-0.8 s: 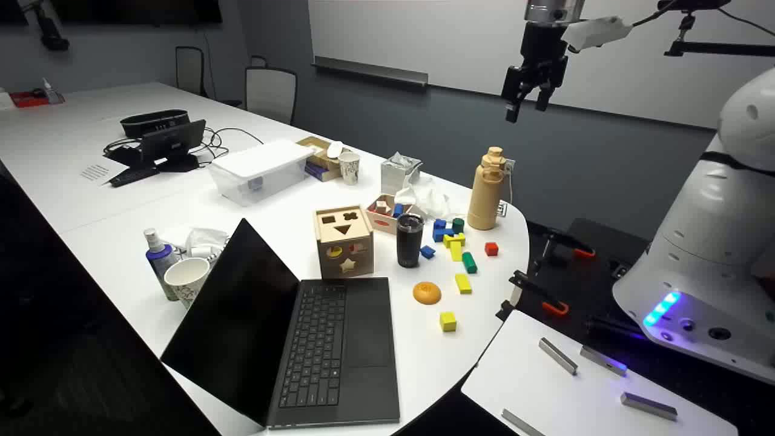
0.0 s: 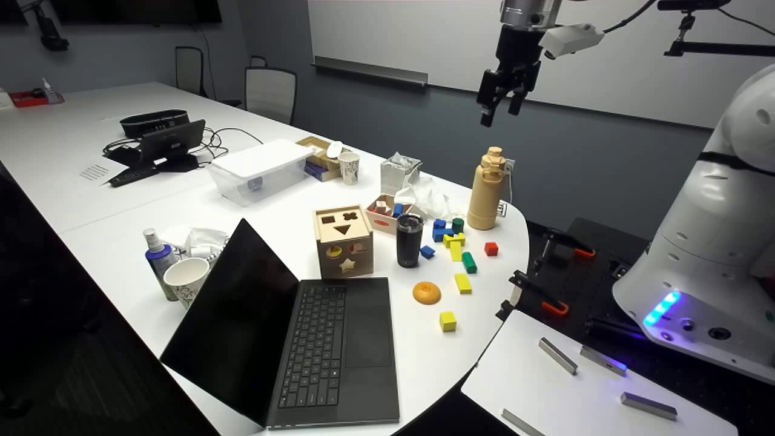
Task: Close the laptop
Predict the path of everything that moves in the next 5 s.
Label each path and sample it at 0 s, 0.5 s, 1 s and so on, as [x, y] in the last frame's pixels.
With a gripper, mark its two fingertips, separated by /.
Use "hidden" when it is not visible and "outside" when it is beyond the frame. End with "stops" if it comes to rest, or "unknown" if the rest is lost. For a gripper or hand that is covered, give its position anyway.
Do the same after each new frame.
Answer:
gripper: [511, 114]/[487, 124] [430, 147]/[410, 163] [363, 186]/[344, 205] [307, 219]/[287, 241] [263, 239]/[241, 265] [223, 233]/[197, 259] [215, 255]/[189, 285] [218, 257]/[192, 287] [208, 253]/[180, 282] [210, 267]/[183, 297] [218, 267]/[192, 297]

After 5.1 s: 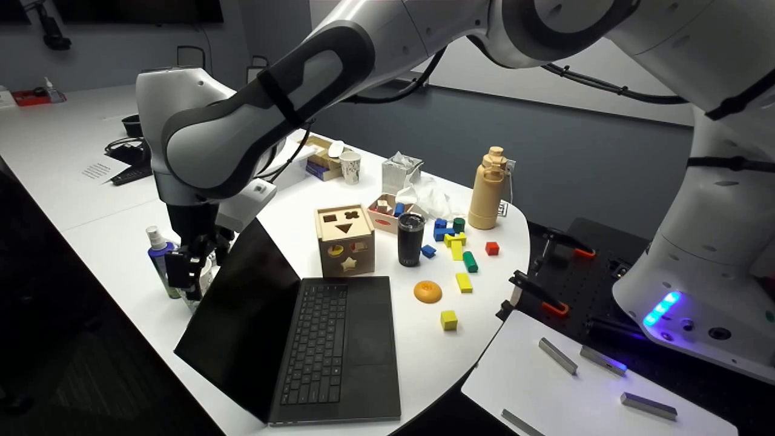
silver laptop: [293, 337] [301, 336] [318, 335] [329, 337] [334, 338] [336, 340] [337, 343] stops
gripper: [221, 266]/[196, 296] [237, 261]/[212, 292] [271, 255]/[248, 286] [310, 259]/[289, 290] [334, 269]/[316, 301] [350, 282]/[331, 314] [360, 291]/[341, 323] [367, 297]/[349, 329] [370, 300]/[352, 333] [373, 304]/[355, 337] [364, 283]/[343, 312]

